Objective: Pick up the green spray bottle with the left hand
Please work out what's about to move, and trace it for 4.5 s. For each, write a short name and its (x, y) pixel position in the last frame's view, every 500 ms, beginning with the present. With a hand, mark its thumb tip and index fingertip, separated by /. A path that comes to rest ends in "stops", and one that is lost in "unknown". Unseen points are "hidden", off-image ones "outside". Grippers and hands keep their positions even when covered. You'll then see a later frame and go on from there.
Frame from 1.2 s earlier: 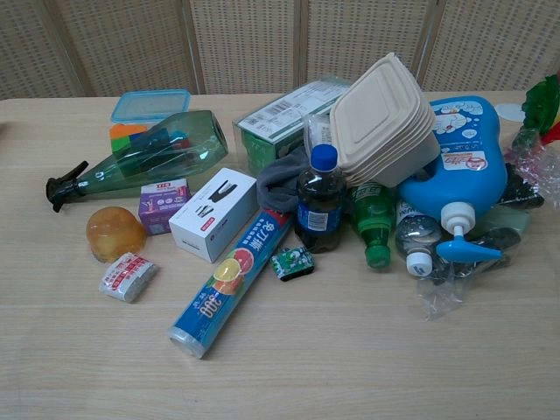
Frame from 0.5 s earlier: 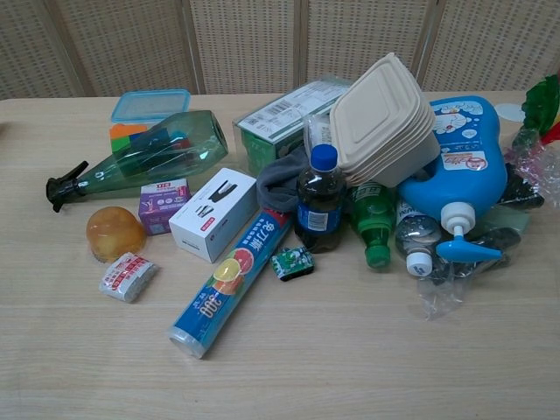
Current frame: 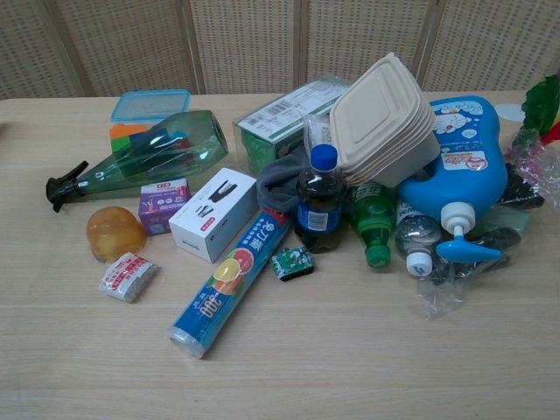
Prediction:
green spray bottle: (150, 157) (150, 157) (150, 157) (152, 158) (154, 158) (155, 159) (158, 159) (166, 149) (158, 96) hidden
multicolored toy blocks: (149, 148) (149, 148) (149, 148) (155, 143) (165, 139) (171, 136) stops
left robot hand: outside (72, 184)/(84, 119) (84, 193)/(98, 132) (106, 191)/(117, 136) (116, 197)/(126, 143) (120, 196)/(134, 150) (125, 183)/(139, 152) (130, 173)/(140, 146) (117, 127)/(124, 96) outside

